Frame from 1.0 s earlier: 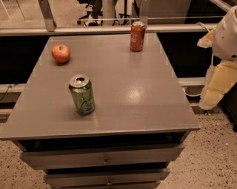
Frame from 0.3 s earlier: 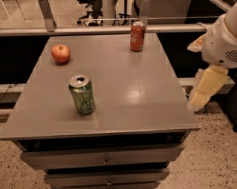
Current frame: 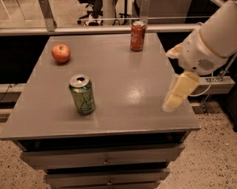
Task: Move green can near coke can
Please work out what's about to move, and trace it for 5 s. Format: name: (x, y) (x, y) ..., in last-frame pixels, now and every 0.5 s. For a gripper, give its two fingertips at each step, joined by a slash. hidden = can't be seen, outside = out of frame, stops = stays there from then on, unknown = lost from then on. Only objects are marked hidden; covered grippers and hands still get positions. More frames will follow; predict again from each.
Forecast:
green soda can: (82, 95) (82, 95) (82, 95) (82, 95) (82, 95) (89, 85) (109, 68) (113, 66) (123, 59) (135, 44) (146, 35)
robot gripper: (167, 109)/(167, 54) (132, 109)/(137, 59) (106, 110)/(115, 63) (88, 113)/(99, 71) (74, 110)/(83, 79) (82, 95)/(88, 77) (103, 79)/(108, 60) (106, 76)/(112, 58) (117, 69)/(123, 52) (129, 54)/(134, 38) (139, 44)/(145, 28)

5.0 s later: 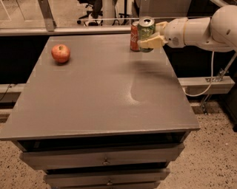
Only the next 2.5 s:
green soda can: (146, 35) (150, 37) (151, 38) (151, 40) stops
robot gripper: (139, 44)/(145, 28) (142, 44)/(148, 30) (143, 45)/(149, 32) (143, 46)/(150, 34) (143, 49)/(154, 34) (141, 53)/(160, 32)

